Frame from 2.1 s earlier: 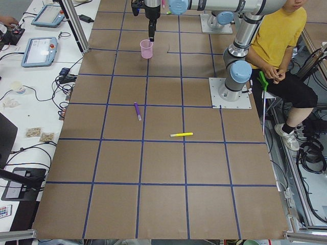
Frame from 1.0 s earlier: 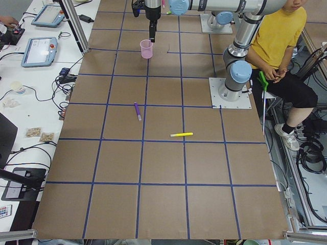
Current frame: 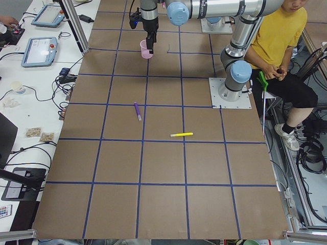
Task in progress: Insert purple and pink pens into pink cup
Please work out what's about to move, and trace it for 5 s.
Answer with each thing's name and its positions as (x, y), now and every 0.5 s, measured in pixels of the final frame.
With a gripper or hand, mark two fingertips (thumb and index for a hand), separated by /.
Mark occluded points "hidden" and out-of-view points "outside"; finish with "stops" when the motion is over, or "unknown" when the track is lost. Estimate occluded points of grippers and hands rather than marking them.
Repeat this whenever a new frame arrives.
purple pen: (137, 111) (137, 111) (137, 111) (137, 111) (137, 111) (137, 111) (137, 111) (137, 111) (137, 110) (137, 108) (138, 104)
hand of person in yellow on the left: (279, 69)/(281, 76) (281, 67)/(285, 71) (282, 65)/(286, 70) (282, 64)/(286, 69) (281, 63)/(286, 68) (281, 62)/(287, 68) (281, 62)/(284, 66) (282, 63)/(283, 67) stops
hand of person in yellow on the right: (279, 71)/(279, 78) (285, 67)/(284, 73) (287, 66)/(284, 70) (288, 65)/(284, 69) (288, 64)/(285, 69) (288, 63)/(285, 68) (286, 63)/(284, 67) (284, 64)/(282, 68) (282, 68)/(279, 72) (281, 70)/(277, 76) (281, 69)/(276, 76)
robot's left gripper: (151, 55)/(154, 45) (140, 74)/(148, 65) (128, 89)/(139, 82) (125, 101)/(138, 95) (129, 104)/(141, 99) (131, 105)/(141, 101) (132, 106)/(141, 102) (134, 106)/(138, 104) (133, 105)/(136, 104) (132, 102)/(134, 101) (131, 94)/(133, 93)
robot's right gripper: outside outside outside outside outside (166, 2)/(158, 1) (165, 3)/(159, 2) (163, 2)/(161, 2) outside outside outside

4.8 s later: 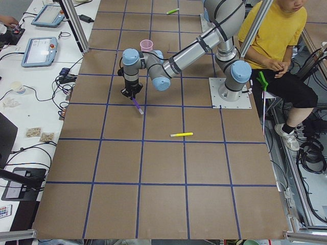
purple pen: (137, 106) (140, 99) (143, 93) (143, 92) (143, 92) (143, 92) (143, 91) (145, 76) (148, 54) (146, 45) (143, 41)
pink pen: hidden hidden (149, 22) (149, 28) (149, 35) (149, 40) hidden hidden (147, 46) stops
hand of person in yellow on the left: (283, 64)/(284, 68) (282, 65)/(284, 70) (281, 66)/(284, 71) (280, 68)/(282, 73) (279, 70)/(281, 76) (279, 71)/(280, 77) (279, 71)/(281, 76) (279, 71)/(281, 76) stops
hand of person in yellow on the right: (281, 69)/(275, 77) (281, 68)/(277, 74) (282, 66)/(279, 71) (281, 68)/(278, 73) (279, 71)/(277, 77) (278, 73)/(276, 79) (278, 72)/(276, 78) stops
robot's left gripper: (131, 97)/(134, 96) (132, 86)/(134, 85) (136, 85)/(138, 84) (136, 85)/(138, 84) (136, 85)/(138, 84) (135, 85)/(138, 84) (135, 84)/(137, 83) (136, 75)/(138, 74) (139, 49)/(141, 47) (134, 29)/(135, 28) (130, 25)/(132, 23)
robot's right gripper: outside (156, 1)/(154, 1) (154, 16)/(152, 15) (151, 26)/(149, 25) (153, 33)/(150, 32) (153, 35)/(151, 34) (154, 37)/(148, 34) (150, 27)/(143, 23) (149, 6)/(143, 2) outside outside

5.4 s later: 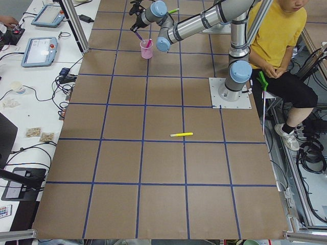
purple pen: (141, 38) (142, 41) (143, 44) (145, 47) stops
green-handled reacher tool: (264, 104) (264, 104) (264, 104) (264, 104) (264, 104) (264, 104) (264, 104) (264, 106) (265, 111) (283, 94) (310, 68)
hand of person in yellow on the left: (276, 71)/(277, 77) (283, 53)/(285, 56) (290, 35)/(294, 36) (296, 18)/(302, 16) (296, 10)/(301, 6) (296, 8)/(301, 4) (297, 10)/(303, 6) (285, 32)/(290, 32) (268, 66)/(267, 71) (273, 69)/(273, 75) (287, 59)/(290, 65)
hand of person in yellow on the right: (276, 72)/(274, 77) (275, 73)/(273, 77) (274, 74)/(272, 77) (273, 74)/(271, 78) (273, 75)/(271, 78) (273, 75)/(271, 79) (274, 75)/(272, 79) (278, 68)/(277, 72) (285, 58)/(282, 61) (284, 40)/(280, 45) (281, 19)/(275, 27)
robot's left gripper: (131, 30)/(132, 28) (132, 33)/(133, 31) (134, 35)/(135, 33) (135, 38)/(137, 35) (134, 41)/(140, 32) (134, 40)/(141, 31) (135, 37)/(140, 27) (143, 43)/(147, 34) (147, 39)/(150, 29) stops

